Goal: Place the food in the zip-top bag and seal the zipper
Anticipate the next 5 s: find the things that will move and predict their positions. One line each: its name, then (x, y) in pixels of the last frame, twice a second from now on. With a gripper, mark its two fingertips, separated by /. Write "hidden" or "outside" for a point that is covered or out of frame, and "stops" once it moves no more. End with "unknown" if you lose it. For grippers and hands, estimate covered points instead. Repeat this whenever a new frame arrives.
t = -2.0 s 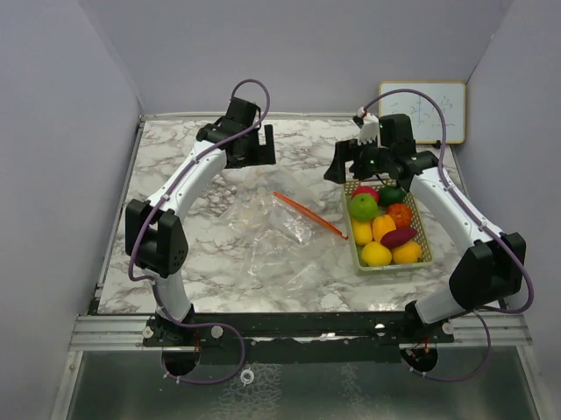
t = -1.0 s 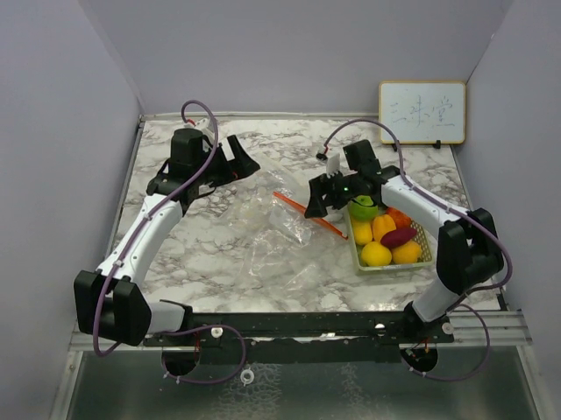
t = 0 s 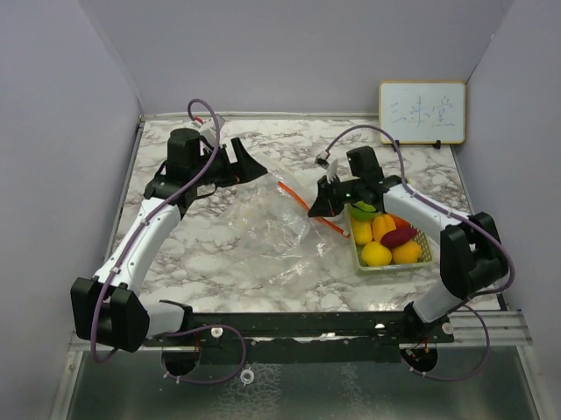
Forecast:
clear zip-top bag with orange zipper: (280, 229) (283, 214) (280, 201) (278, 200) (277, 194) (277, 190) (279, 186) (285, 182) (288, 182) (285, 181) (281, 180)
robot's left gripper: (248, 173)/(266, 170) (260, 171)/(274, 165) (277, 176)/(290, 169) (280, 176)/(293, 168) (286, 171)/(286, 171) (285, 169)/(285, 169) (290, 162)/(290, 162) (262, 174)/(262, 174) (260, 162)/(260, 162) (262, 163)/(262, 163) (255, 147)/(256, 147)
robot's right gripper: (308, 214)/(309, 214) (311, 190)/(312, 189) (297, 180)/(298, 179) (290, 186)/(291, 185) (284, 187)/(285, 186) (290, 170)/(306, 161) (291, 178)/(304, 171) (330, 164)/(333, 163) (305, 177)/(333, 170) (328, 167)/(360, 163) (353, 181)/(386, 183)

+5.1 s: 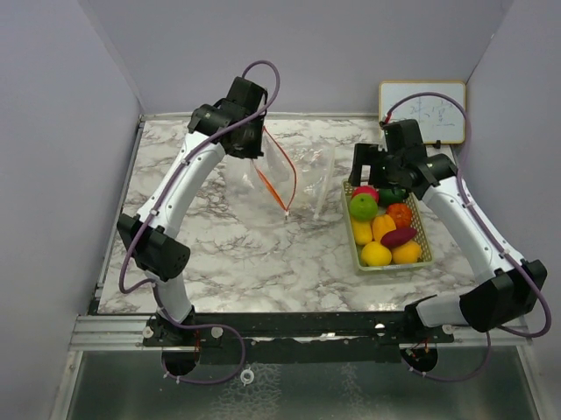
clear zip-top bag with orange zipper: (280, 179) (286, 183) (290, 186) (291, 187) (293, 192) (296, 197) (302, 194) (303, 192) (310, 192) stops
green apple: (363, 207) (363, 207) (363, 203) (352, 185) (304, 180) (317, 177) (322, 210) (288, 216) (301, 227) (304, 230) (304, 230)
robot's left gripper: (255, 156)/(256, 156) (276, 167)/(276, 167) (282, 171)/(282, 171) (285, 176)/(285, 176) (296, 174)/(296, 174) (298, 176)/(298, 176) (303, 175)/(303, 175) (302, 171)/(302, 171) (304, 177)/(304, 177) (304, 181)/(304, 181) (304, 182)/(304, 182)
robot's right gripper: (351, 180)/(384, 182) (350, 201)/(382, 204) (354, 205)/(377, 206) (338, 178)/(358, 177) (299, 182)/(307, 179) (309, 178)/(325, 176) (308, 178)/(332, 172) (348, 182)/(381, 185) (371, 205)/(405, 214) (362, 178)/(393, 193) (379, 223)/(410, 242)

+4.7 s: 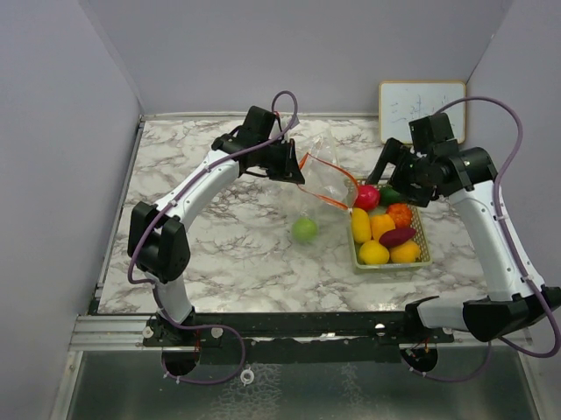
purple sweet potato: (398, 237) (397, 237) (396, 237) (393, 226) (355, 185) (331, 180) (320, 211) (315, 228) stops
red apple: (366, 198) (366, 198) (366, 198) (366, 198) (366, 198) (365, 198) (364, 198) (365, 198) (366, 198) (364, 199) (357, 160)
robot's right gripper: (369, 181)/(400, 199) (385, 229)/(415, 249) (388, 222)/(412, 240) (393, 217)/(401, 222) (355, 149)/(363, 152) (322, 162)/(331, 160) (316, 163)/(345, 157) (360, 165)/(391, 172) (353, 191)/(381, 196) (353, 196)/(378, 200) (354, 166)/(379, 169)

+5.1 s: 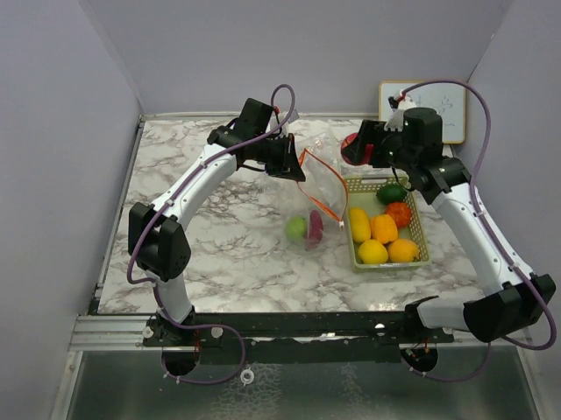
red apple: (355, 149) (316, 175) (298, 210) (291, 205) (288, 202) stops
small red-orange pumpkin: (399, 215) (399, 215) (399, 215) (399, 215) (398, 213) (396, 206) (371, 170) (326, 170) (320, 209) (311, 207) (308, 207)
dark green avocado: (391, 194) (391, 194) (391, 194) hidden hidden hidden (376, 196) stops
yellow-orange bell pepper: (384, 228) (384, 228) (384, 228) (384, 228) (384, 228) (383, 228) (389, 221) stops
robot's right gripper: (344, 151)/(368, 151) (311, 177)/(331, 171) (322, 169)/(352, 165) (370, 185)/(403, 193) (377, 207)/(407, 215) (390, 211)/(404, 214) (369, 157)/(386, 161) (312, 169)/(325, 165) (315, 174)/(342, 166) (359, 180)/(391, 187) (366, 196)/(395, 206)

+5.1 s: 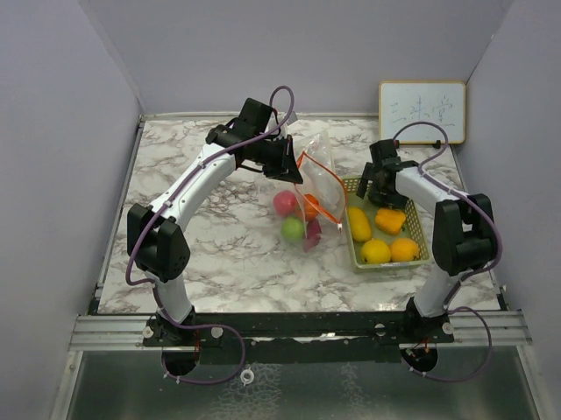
clear zip-top bag with orange zipper: (306, 196) (306, 196) (306, 196) (305, 196) (304, 196) (301, 195) (299, 194) (298, 193) (297, 187) (296, 179) (295, 178)
green apple: (293, 229) (293, 229) (293, 229) (293, 229) (292, 229) (287, 220) (284, 216) (283, 217) hidden hidden hidden
purple sweet potato: (312, 234) (312, 234) (312, 234) (312, 232) (311, 231) (304, 228) (301, 227) (300, 226) (288, 215) (275, 203) (270, 201)
red apple: (286, 203) (286, 203) (286, 203) (283, 201) (279, 200) (278, 191) (278, 186) (277, 188) hidden hidden hidden
small red-orange pumpkin: (308, 207) (308, 207) (308, 207) (306, 205) (304, 204) (302, 198) (302, 196) (300, 196) (295, 189) (290, 181) (288, 178)
dark green avocado: (380, 195) (380, 194) (379, 166) (341, 172) (322, 207) (310, 218) (307, 217) (305, 217) (291, 199) (275, 178) hidden
robot's left gripper: (302, 181)/(303, 181) (303, 182)/(303, 182) (303, 181)/(303, 181) (303, 180)/(303, 180) (301, 182)/(301, 182) (298, 178)/(299, 178) (298, 180)/(298, 180) (294, 177)/(296, 178) (238, 147)/(268, 156) (256, 173)/(277, 183) (266, 162)/(284, 172)
robot's right gripper: (365, 197)/(394, 206) (368, 196)/(388, 203) (363, 172)/(385, 179) (306, 185)/(321, 178) (312, 185)/(337, 176) (313, 201)/(330, 182) (312, 231)/(324, 215) (313, 213)/(314, 212) (297, 163)/(298, 163) (278, 147)/(279, 147) (272, 143)/(273, 144)

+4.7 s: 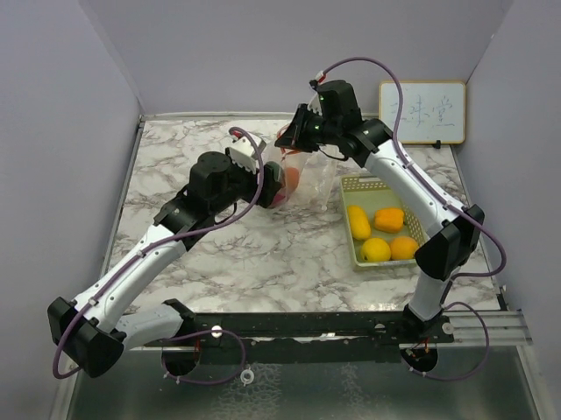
clear zip-top bag with orange zipper: (296, 178) (295, 178) (293, 177) (292, 176) (283, 191) (276, 213) (278, 212) (280, 210) (279, 209) (278, 208) (266, 202)
green apple: hidden hidden hidden hidden (256, 215) (254, 245) (258, 245) (261, 242) (260, 240) (259, 238) (246, 221)
purple sweet potato: (273, 200) (268, 201) (265, 201) (261, 201) (251, 218) (245, 239) (249, 240) (251, 238) (250, 236) (249, 234) (236, 217)
red apple: hidden hidden hidden hidden hidden (272, 245) (275, 242) (278, 239) (278, 238) (277, 237) (266, 223)
small red-orange pumpkin: (288, 179) (288, 177) (286, 177) (284, 178) (282, 203) (281, 234) (284, 233) (285, 231) (285, 231) (284, 231) (273, 218)
dark green avocado: (272, 173) hidden hidden (266, 175) (263, 194) (264, 220) (267, 218) (269, 215) (270, 214) (270, 213) (259, 200)
robot's left gripper: (260, 172)/(281, 183) (266, 161)/(284, 171) (273, 156)/(281, 160) (269, 159)/(269, 159) (265, 155)/(265, 155) (266, 194)/(266, 194) (269, 195)/(269, 195) (270, 194)/(270, 194) (270, 193)/(270, 193) (269, 193)/(269, 193) (244, 177)/(245, 177)
robot's right gripper: (275, 144)/(276, 145) (271, 142)/(273, 142) (272, 144)/(273, 144) (278, 137)/(288, 138) (292, 134)/(297, 120) (283, 169)/(280, 156) (278, 182)/(274, 169) (269, 187)/(265, 176) (268, 187)/(264, 178) (263, 184)/(263, 182) (286, 178)/(286, 176)

